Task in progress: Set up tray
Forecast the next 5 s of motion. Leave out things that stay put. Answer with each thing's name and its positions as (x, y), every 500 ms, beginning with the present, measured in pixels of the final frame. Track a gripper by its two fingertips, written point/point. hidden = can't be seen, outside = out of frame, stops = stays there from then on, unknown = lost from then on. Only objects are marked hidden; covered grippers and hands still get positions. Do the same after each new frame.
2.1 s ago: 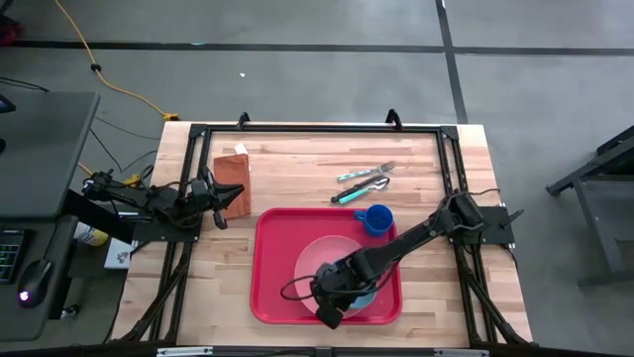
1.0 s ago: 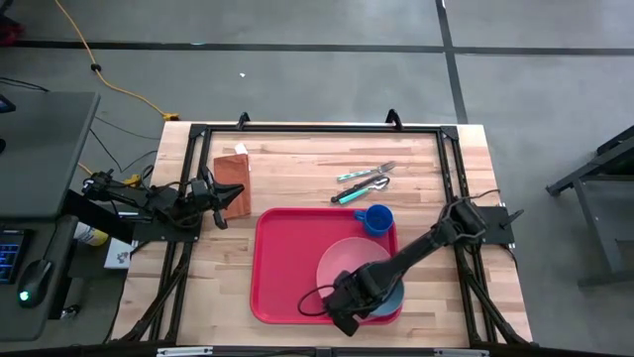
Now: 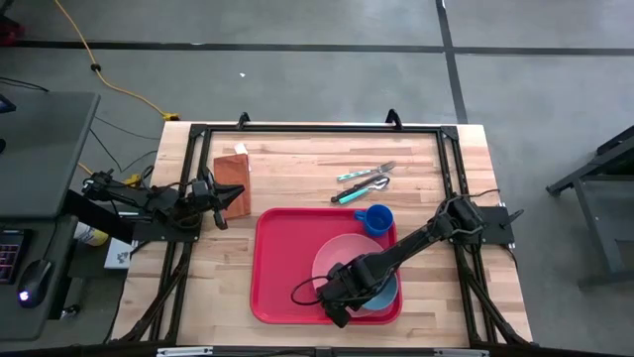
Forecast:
robot's left gripper: (243, 186)/(244, 189) (243, 186)/(244, 189) (243, 186)/(244, 189) (243, 186)/(244, 190) (242, 183)/(243, 186) (242, 183)/(243, 185) (236, 175)/(238, 178) (180, 125)/(183, 127) (168, 113)/(171, 115) (169, 117)/(172, 120) (195, 153)/(197, 157)
robot's right gripper: (352, 303)/(352, 303) (352, 306)/(355, 302) (349, 305)/(357, 295) (338, 258)/(346, 249) (388, 170)/(396, 161) (456, 125)/(462, 119) (455, 133)/(456, 133) (441, 152)/(441, 152) (443, 156)/(443, 155) stops

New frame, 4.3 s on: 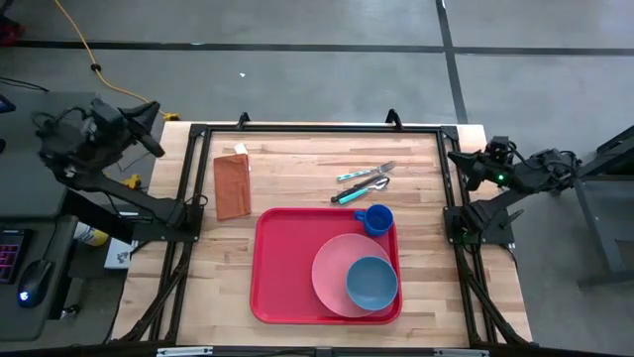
robot's left gripper: (161, 101)/(164, 104) (185, 135)/(187, 138) (201, 184)/(202, 188) (219, 183)/(222, 185) (218, 175)/(221, 176) (219, 176)/(222, 177) (222, 177)/(232, 181) (212, 174)/(230, 181) (211, 186)/(229, 189) (215, 189)/(231, 191) (220, 189)/(234, 190)

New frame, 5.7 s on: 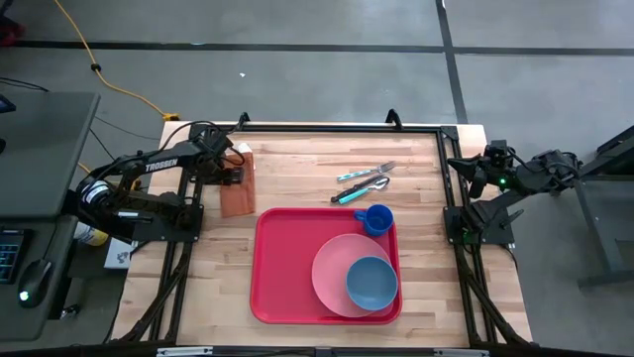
folded orange napkin: (237, 184) (237, 183) (239, 181) (243, 179) (249, 178) (254, 190) (267, 204) (274, 224) (286, 257) (295, 272) (287, 271)
robot's left gripper: (223, 186)/(231, 186) (226, 185)/(227, 185) (229, 177)/(229, 177) (236, 172)/(237, 172) (241, 168)/(241, 168) (245, 179)/(245, 179) (258, 197)/(258, 197) (265, 218)/(265, 219) (282, 249)/(282, 250) (287, 265)/(287, 265) (279, 265)/(281, 265)

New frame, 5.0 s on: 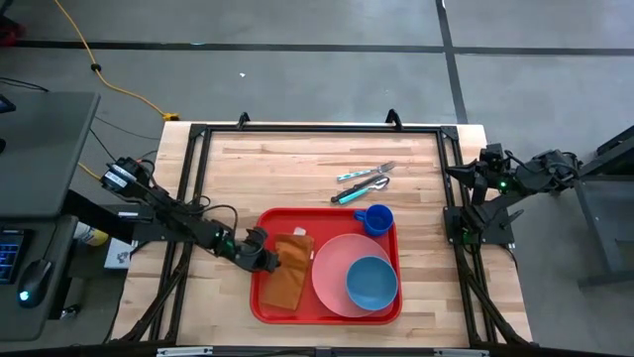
folded orange napkin: (287, 271) (285, 268) (284, 268) (286, 267) (288, 265) (288, 265) (288, 265) (288, 265) (288, 265) (290, 260) (287, 255)
robot's left gripper: (279, 265)/(281, 265) (275, 261)/(278, 262) (274, 262)/(278, 264) (272, 258)/(283, 261) (271, 247)/(282, 249) (270, 228)/(278, 236) (278, 226)/(279, 230) (279, 227)/(279, 231) (288, 230)/(288, 232) (286, 231)/(286, 231) (277, 226)/(277, 226)

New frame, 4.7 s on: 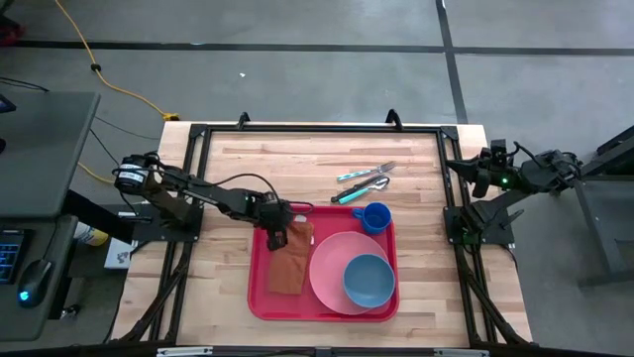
robot's left gripper: (281, 225)/(282, 227) (275, 223)/(276, 225) (294, 210)/(294, 212) (297, 193)/(297, 196) (288, 178)/(288, 180) (288, 176)/(288, 179) (288, 184)/(289, 186) stops
robot's right gripper: (443, 164)/(443, 164) (443, 165)/(443, 165) (443, 165)/(443, 165) (442, 156)/(442, 156) (449, 132)/(449, 132) (395, 146)/(395, 146) (372, 139)/(372, 139) (367, 148)/(367, 146) (352, 165)/(353, 154) (348, 179)/(347, 169) (347, 185)/(345, 176)

